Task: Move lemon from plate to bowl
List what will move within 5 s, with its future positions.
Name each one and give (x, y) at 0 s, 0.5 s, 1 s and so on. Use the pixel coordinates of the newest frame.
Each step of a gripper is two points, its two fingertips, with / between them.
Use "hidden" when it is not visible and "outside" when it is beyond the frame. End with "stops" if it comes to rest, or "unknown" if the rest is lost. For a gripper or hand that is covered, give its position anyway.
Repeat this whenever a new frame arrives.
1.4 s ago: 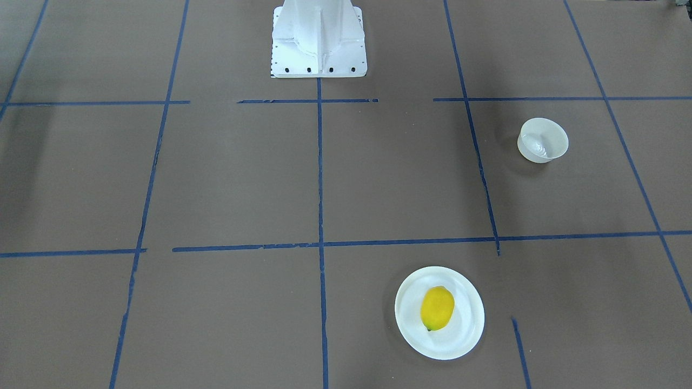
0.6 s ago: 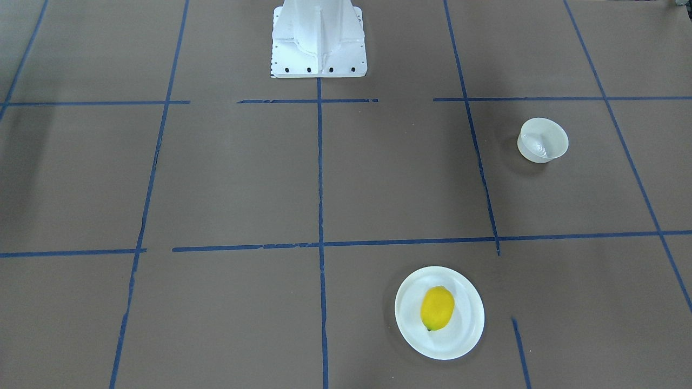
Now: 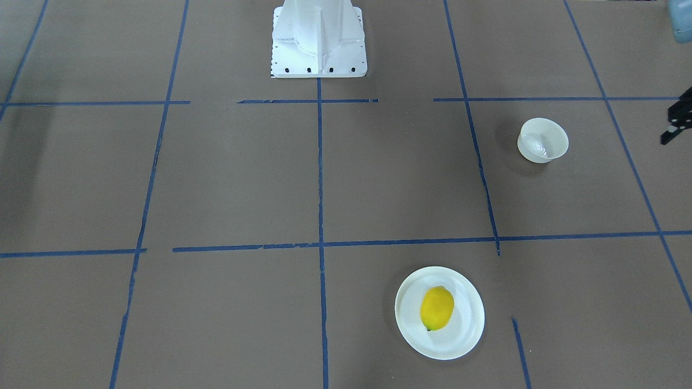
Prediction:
yellow lemon: (437, 308) (437, 308) (437, 308) (437, 308) (437, 308) (437, 308) (437, 308) (437, 308) (437, 308) (437, 308) (447, 297)
robot's left gripper: outside/(663, 143) (595, 203)/(550, 181) (531, 264)/(485, 247) (489, 312)/(444, 297) (471, 316)/(428, 301) (461, 319)/(420, 305) (456, 320)/(418, 307) (455, 318)/(416, 306) (454, 318)/(415, 305) (452, 316)/(414, 305) (448, 319)/(419, 310)

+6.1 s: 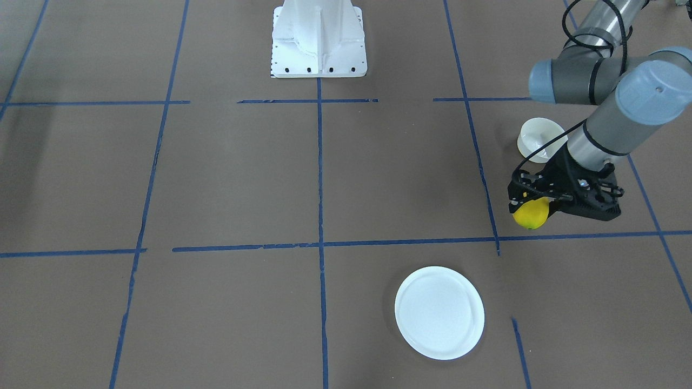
yellow lemon: (532, 213) (555, 180) (569, 155) (560, 148) (550, 140) stops
robot's left gripper: (538, 218)/(509, 212) (575, 176)/(549, 172) (573, 159)/(549, 155) (564, 149)/(540, 145) (565, 140)/(537, 135) (561, 137)/(528, 129) (580, 148)/(544, 136) (672, 165)/(628, 154) outside outside outside

